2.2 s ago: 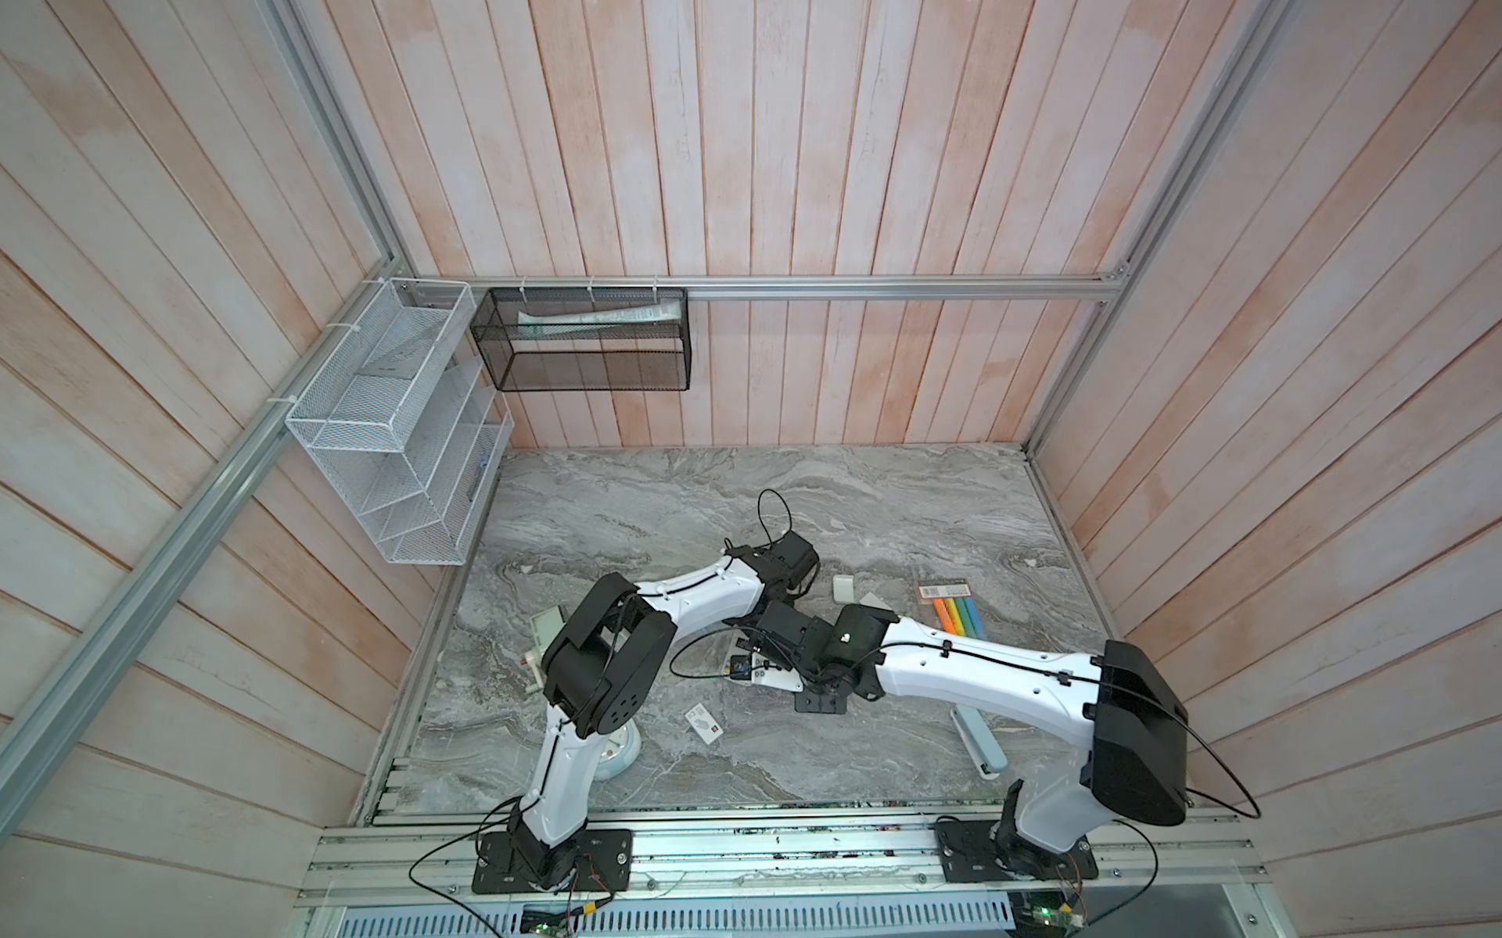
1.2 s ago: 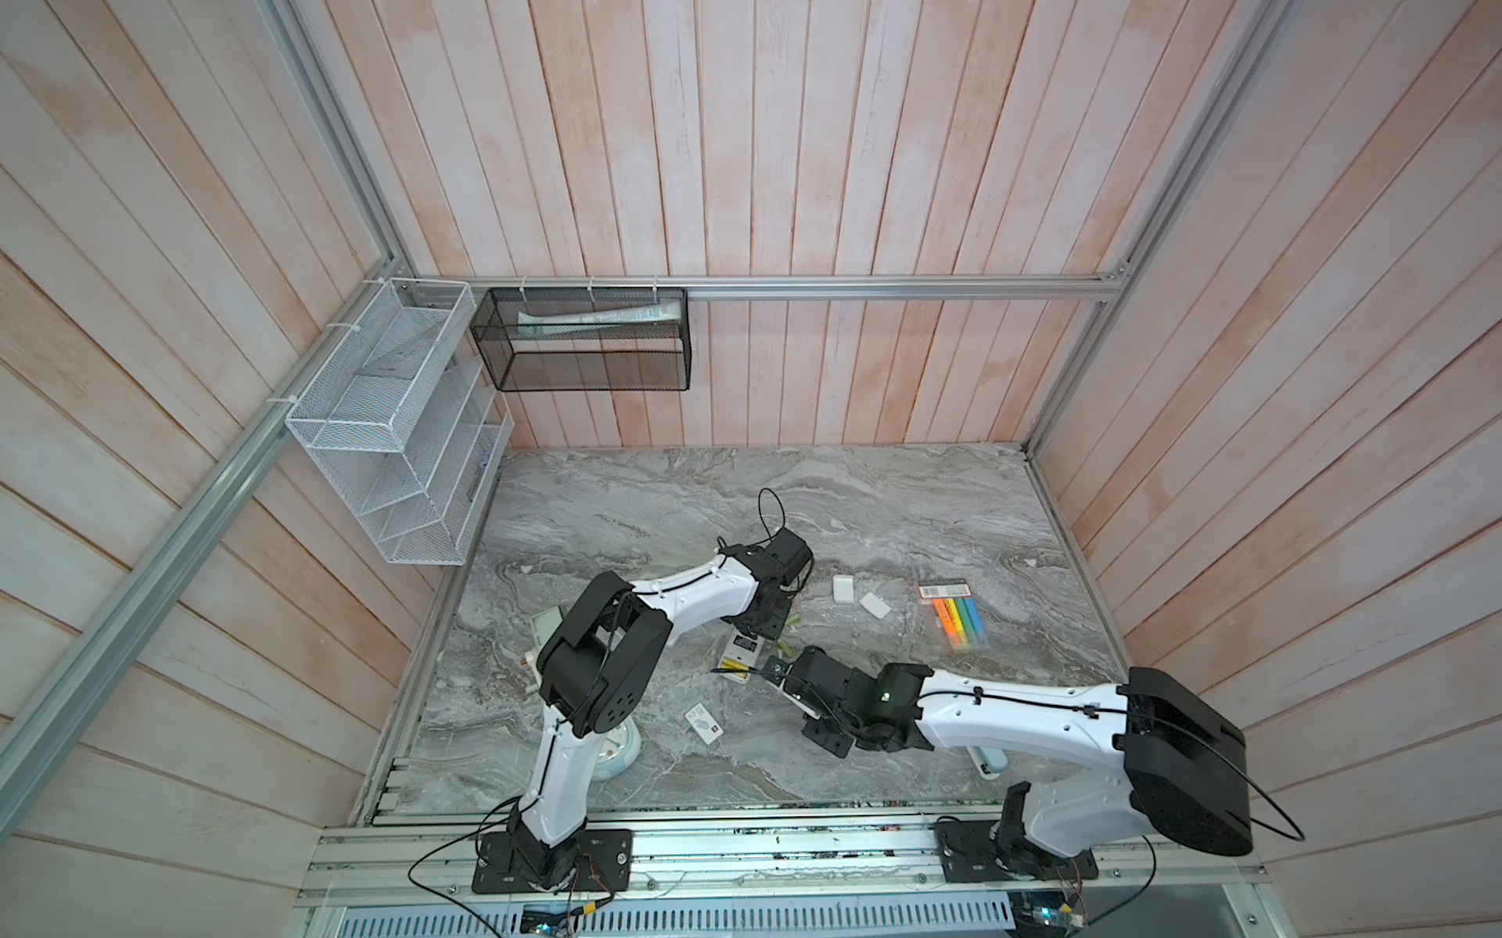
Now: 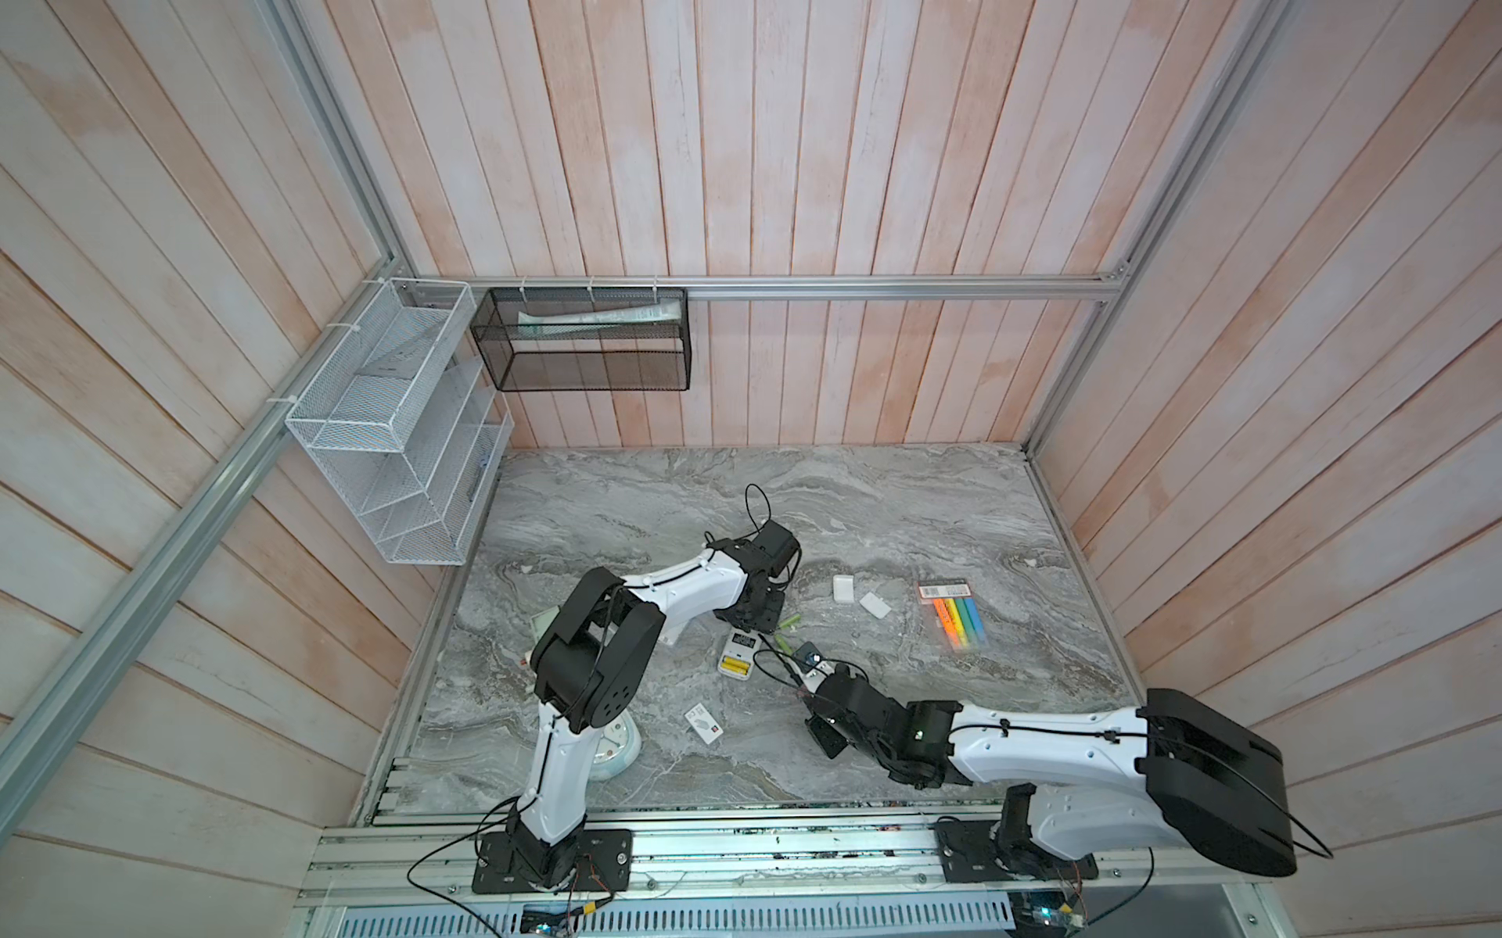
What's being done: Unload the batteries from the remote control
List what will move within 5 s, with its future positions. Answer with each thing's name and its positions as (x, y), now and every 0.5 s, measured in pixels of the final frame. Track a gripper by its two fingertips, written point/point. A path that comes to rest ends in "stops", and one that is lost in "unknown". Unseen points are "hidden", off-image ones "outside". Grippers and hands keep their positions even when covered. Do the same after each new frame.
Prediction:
red-handled screwdriver: (800, 687) (802, 685) (804, 687) (798, 689) (784, 713) (789, 715) (800, 698) (803, 688) (808, 681) (803, 671) (797, 667)
yellow battery: (735, 664) (741, 664) (749, 662) (753, 664) (763, 673) (763, 673) (769, 646) (762, 640) (762, 637) (765, 633) hidden
yellow battery: (735, 671) (741, 669) (753, 666) (758, 666) (767, 675) (767, 675) (765, 650) (758, 644) (760, 642) (763, 639) hidden
left gripper: (730, 621)/(765, 631) (724, 616)/(761, 621) (710, 631)/(742, 623) (702, 647)/(730, 638) (709, 659)/(735, 647) (709, 659)/(735, 647) (699, 665)/(731, 653) (717, 671)/(738, 643) (734, 687)/(754, 646) (734, 692)/(763, 680) (732, 689)/(765, 697)

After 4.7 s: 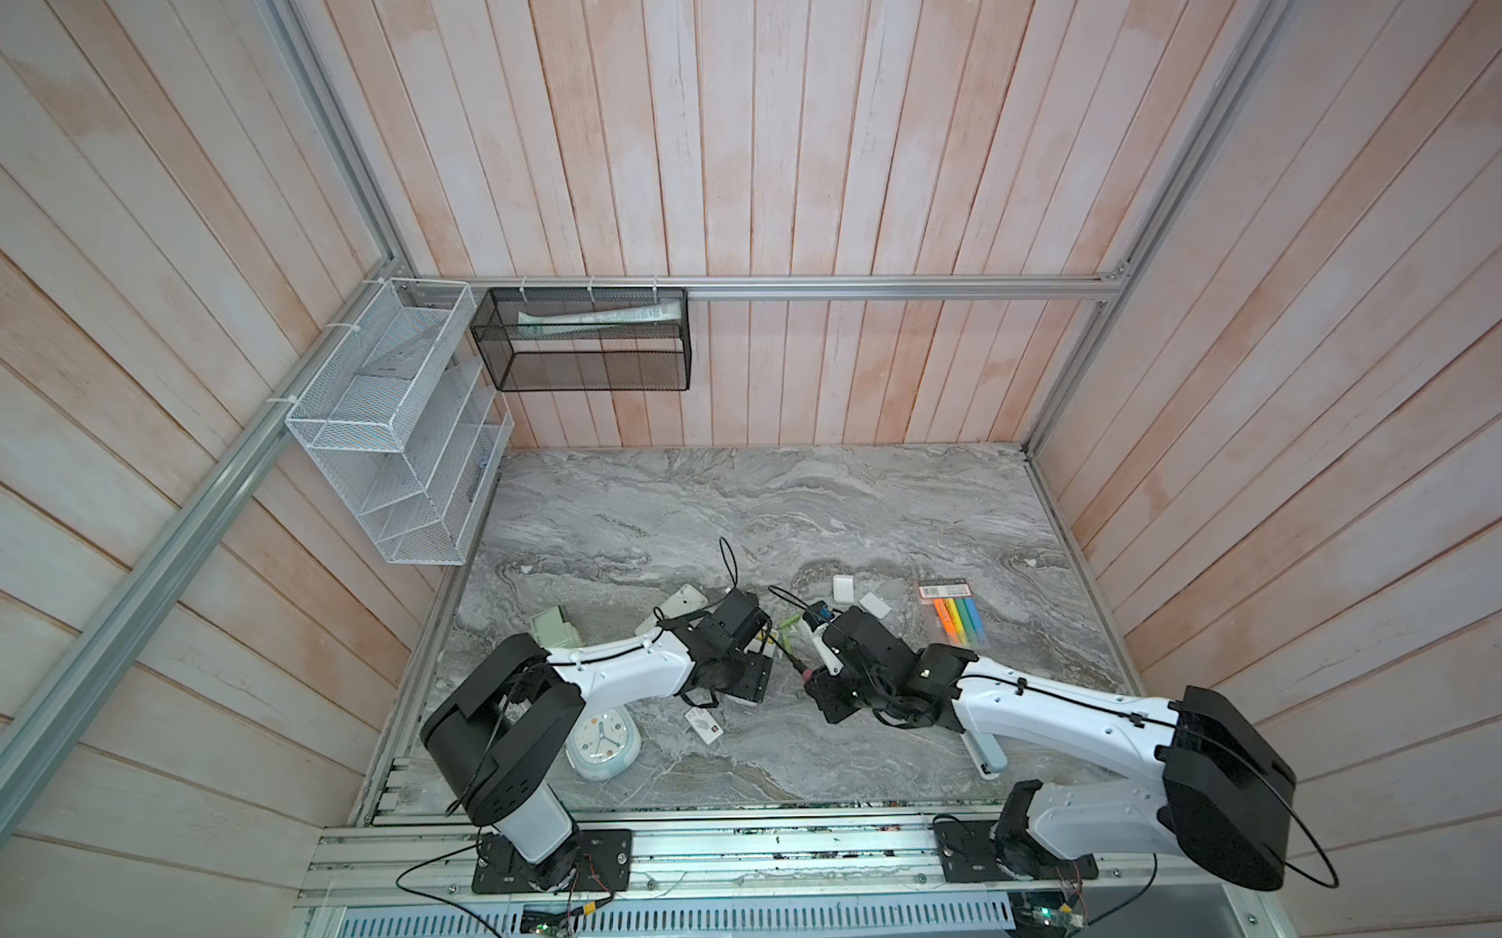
red-handled screwdriver: (798, 666) (796, 668) (795, 671) (794, 672) (795, 666) (801, 657) (811, 629) (820, 578) (818, 572) (809, 594) (800, 617)
yellow battery: (765, 633) hidden hidden hidden hidden hidden (788, 577) (797, 553) stops
right gripper: (807, 692)/(824, 680) (806, 694)/(822, 681) (804, 697)/(820, 682) (803, 697)/(819, 681) (804, 690)/(821, 675) (811, 681)/(827, 667) (819, 654)/(836, 640) (826, 601)/(842, 587) (825, 593)/(841, 579) (820, 617)/(835, 601) (814, 640)/(829, 624)

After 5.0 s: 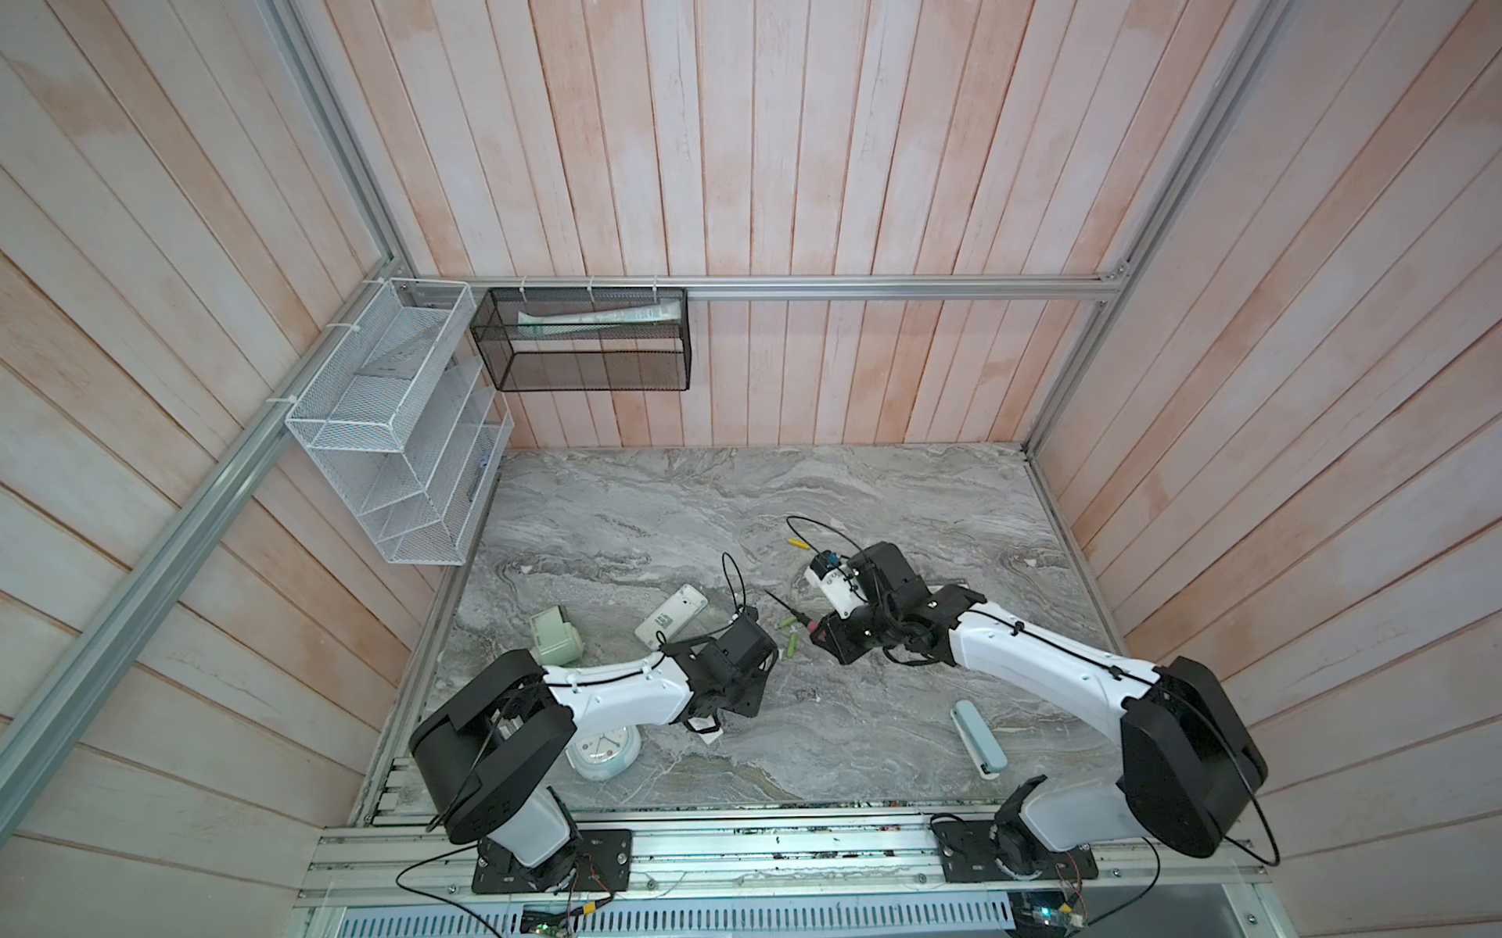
red-handled screwdriver: (800, 617) (798, 680) (791, 668) hidden hidden hidden hidden hidden (808, 674) (830, 666) (848, 665)
right gripper: (814, 640)/(829, 624) (810, 696)/(824, 680) (805, 689)/(819, 673) (789, 693)/(805, 679) (788, 698)/(804, 684) (789, 701)/(805, 687) (792, 705)/(809, 691) (797, 705)/(815, 692) (809, 700)/(828, 689) (835, 694)/(853, 685) (851, 693)/(870, 683)

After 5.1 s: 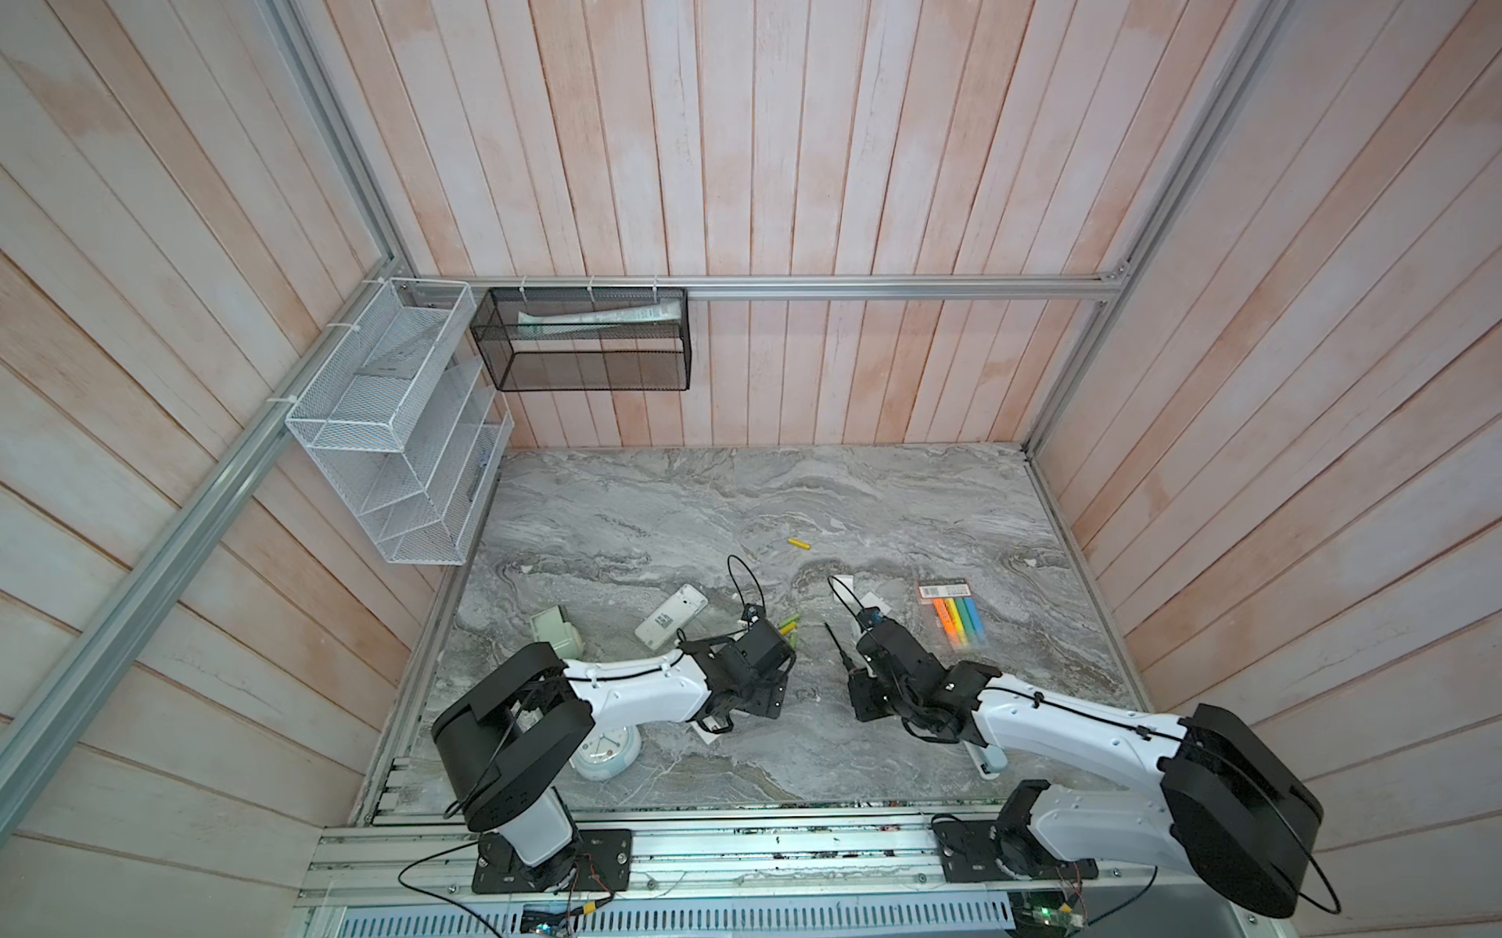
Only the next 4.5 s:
left gripper: (742, 701)/(781, 706) (736, 704)/(775, 710) (724, 688)/(760, 694) (707, 649)/(735, 653) (690, 610)/(710, 613) (604, 600)/(630, 590) (578, 590)/(604, 580) (569, 580)/(595, 571) (574, 574)/(599, 563) (580, 574)/(607, 562)
right gripper: (850, 692)/(868, 682) (846, 690)/(867, 681) (848, 681)/(864, 666) (854, 663)/(861, 636) (860, 645)/(857, 607) (930, 622)/(928, 582) (935, 624)/(938, 582) (942, 618)/(949, 572) stops

